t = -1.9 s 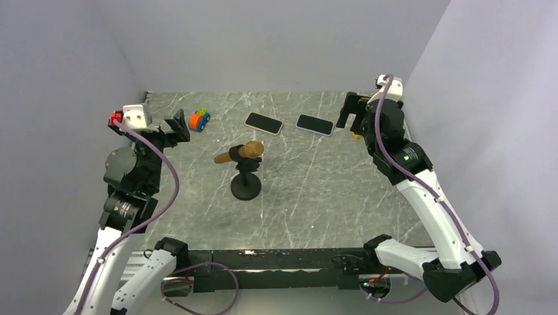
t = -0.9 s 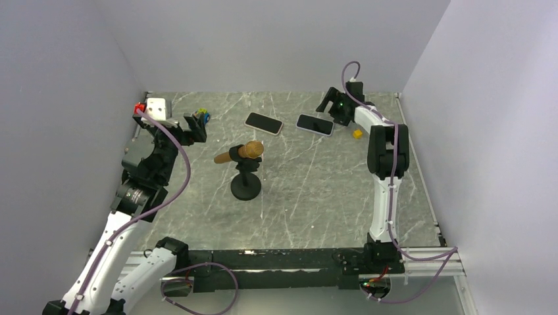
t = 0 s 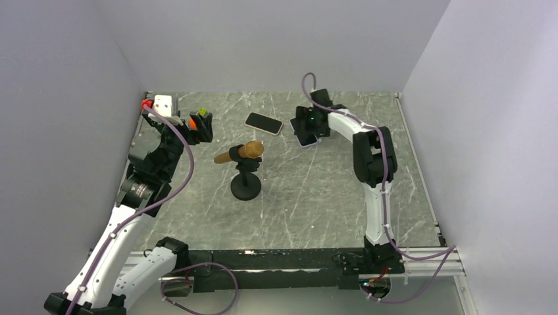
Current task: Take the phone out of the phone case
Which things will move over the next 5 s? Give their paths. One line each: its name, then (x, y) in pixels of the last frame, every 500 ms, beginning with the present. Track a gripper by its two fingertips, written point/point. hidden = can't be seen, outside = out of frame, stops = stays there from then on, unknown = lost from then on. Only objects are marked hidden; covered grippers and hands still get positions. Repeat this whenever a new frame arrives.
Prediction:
black smartphone: (303, 132) (303, 135) (305, 142) (313, 137) (317, 114) hidden hidden hidden hidden (286, 122) (288, 117)
lavender phone case: (303, 132) (303, 135) (305, 142) (313, 137) (317, 114) hidden hidden (314, 105) (294, 114) (286, 122) (288, 117)
robot's left gripper: (180, 112)/(210, 113) (181, 112)/(211, 113) (190, 113)/(219, 116) (238, 70)/(263, 81) (291, 115)/(309, 131) (293, 111)/(311, 124) (296, 114)/(307, 122) (301, 116)/(303, 117) (269, 124)/(270, 124) (276, 130)/(277, 131) (279, 125)/(279, 126)
robot's right gripper: (296, 134)/(317, 136) (291, 133)/(311, 131) (294, 136)/(311, 137) (313, 132)/(324, 143) (318, 105)/(321, 120) (315, 100)/(316, 115) (306, 102)/(307, 117) (307, 100)/(309, 116) (308, 104)/(316, 109) (303, 112)/(305, 109) (303, 109)/(302, 109)

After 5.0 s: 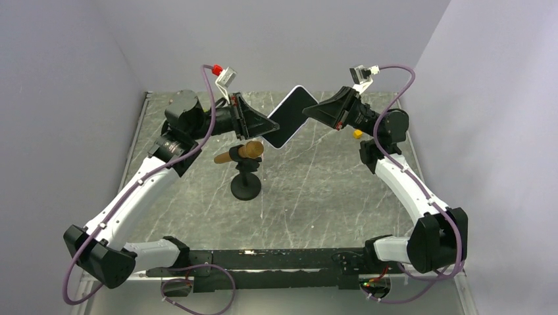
black smartphone: (289, 117) (288, 122) (289, 122) (292, 120) (291, 115) (287, 114) (284, 115) (283, 116) (285, 126) (284, 131) (283, 122)
lavender phone case: (289, 117) (288, 122) (289, 122) (292, 120) (291, 115) (287, 114) (284, 115) (283, 116) (285, 126) (284, 131) (283, 122)
robot's left gripper: (278, 124)/(279, 125) (258, 127)/(262, 135) (261, 134)/(262, 139) (269, 138)/(268, 140) (268, 137)/(268, 139) (270, 130)/(269, 133) (264, 130)/(266, 143) (272, 129)/(272, 129) (271, 136)/(271, 137) (271, 139)/(271, 140) (263, 128)/(267, 137)
robot's right gripper: (303, 109)/(302, 109) (303, 112)/(302, 112) (305, 112)/(304, 112) (307, 108)/(306, 107) (301, 102)/(300, 102) (297, 92)/(295, 93) (299, 98)/(298, 98) (295, 103)/(295, 103) (290, 128)/(291, 120) (290, 122)/(288, 118) (291, 113)/(291, 113)

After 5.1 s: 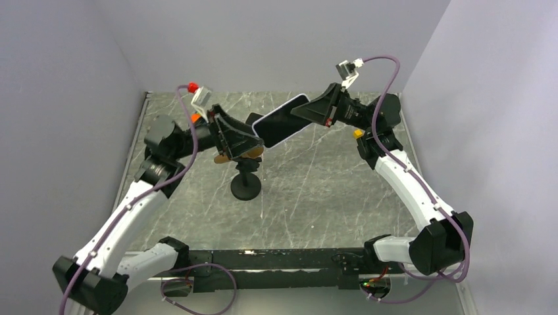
black smartphone: (283, 121) (289, 105) (289, 104) (289, 104) (286, 107) (282, 109) (278, 113) (279, 121) (283, 125) (286, 130) (288, 139)
lavender phone case: (283, 121) (289, 105) (289, 104) (289, 104) (286, 107) (282, 109) (278, 113) (279, 120) (283, 125) (286, 130) (288, 139)
robot's left gripper: (259, 130)/(263, 139) (261, 126)/(265, 131) (270, 123)/(271, 127) (275, 126)/(275, 126) (270, 130)/(270, 131) (268, 133)/(268, 135) (263, 126)/(263, 138) (244, 124)/(251, 136) (253, 130)/(258, 144) (261, 141)/(262, 145) (268, 161)/(267, 162)
robot's right gripper: (293, 109)/(293, 108) (300, 93)/(300, 93) (299, 93)/(298, 93) (299, 93)/(299, 93) (297, 96)/(295, 97) (293, 97)/(290, 98) (289, 96)/(287, 97) (291, 108)/(290, 108) (292, 115)/(291, 115) (292, 115)/(291, 115) (295, 124)/(294, 123)

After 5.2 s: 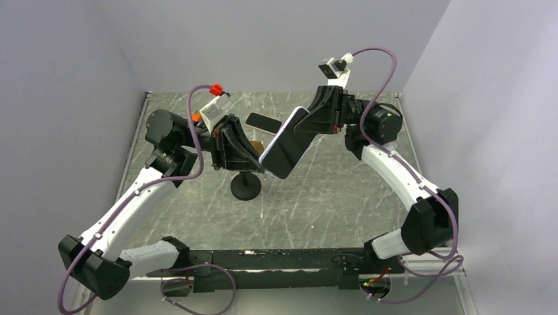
black smartphone: (289, 143) (287, 134) (291, 127) (296, 125) (296, 125) (296, 126) (300, 127) (304, 126) (305, 125) (296, 117) (285, 103)
lavender phone case: (289, 143) (287, 133) (290, 125) (295, 124) (295, 125) (295, 125) (299, 126) (303, 125) (304, 123) (295, 115) (284, 103)
robot's left gripper: (267, 166)/(266, 168) (268, 148)/(268, 150) (252, 136)/(258, 148) (264, 130)/(268, 141) (270, 138)/(277, 147) (265, 135)/(273, 145) (273, 140)/(279, 148) (284, 144)/(288, 150) (293, 141)/(295, 143) (295, 135)/(295, 136) (273, 116)/(274, 116)
robot's right gripper: (293, 127)/(291, 127) (292, 110)/(290, 111) (289, 109)/(288, 109) (297, 106)/(296, 106) (297, 106)/(296, 106) (297, 107)/(296, 107) (298, 107)/(297, 107) (300, 105)/(299, 105) (300, 104)/(299, 103) (295, 106)/(291, 104) (302, 125)/(297, 119)

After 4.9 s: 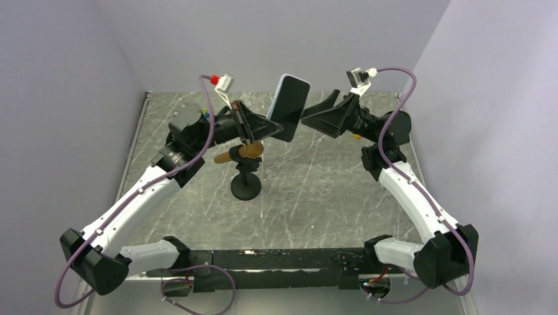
black smartphone: (289, 108) (275, 91) (275, 90) (273, 90) (265, 92) (235, 110) (165, 131) (169, 133) (172, 137) stops
lavender phone case: (288, 107) (275, 91) (275, 90) (273, 89) (279, 79) (316, 63) (327, 88) (321, 103) (324, 104) (349, 119) (375, 155)
robot's left gripper: (281, 125)/(282, 126) (272, 110)/(272, 110) (272, 110)/(272, 110) (272, 110)/(272, 109) (271, 115)/(271, 115) (226, 108)/(227, 108) (165, 137)/(166, 136) (170, 138)/(171, 138) (175, 146)/(177, 140) (163, 152)/(173, 132) (176, 132)/(187, 114)
robot's right gripper: (302, 118)/(296, 113) (288, 131)/(285, 128) (282, 129)/(280, 126) (276, 121)/(275, 119) (272, 106)/(272, 106) (309, 86)/(310, 87) (326, 112)/(328, 112) (321, 124)/(323, 125) (322, 124)/(324, 125) (340, 129)/(342, 130) (366, 165)/(367, 167)

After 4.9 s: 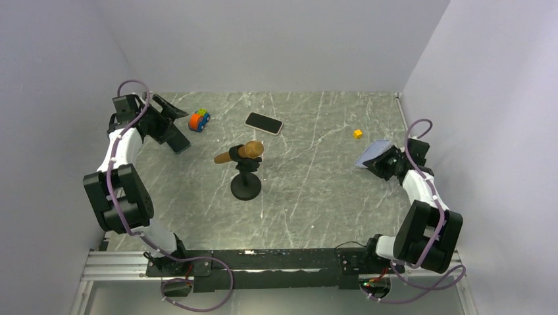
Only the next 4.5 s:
lavender phone case: (374, 154) (381, 164) (373, 163) stops
phone in cream case: (263, 124) (263, 124) (263, 124) (263, 124) (263, 124) (262, 125) (261, 126) (261, 126) (263, 131) (276, 153)
robot's right gripper: (365, 164)/(366, 165) (372, 172)/(373, 174) (362, 160)/(376, 178) (313, 143)/(330, 152) (281, 109)/(291, 119) (263, 116)/(276, 124) (254, 130)/(274, 126) (256, 135)/(274, 129) (259, 138)/(275, 133) (270, 161)/(290, 154)

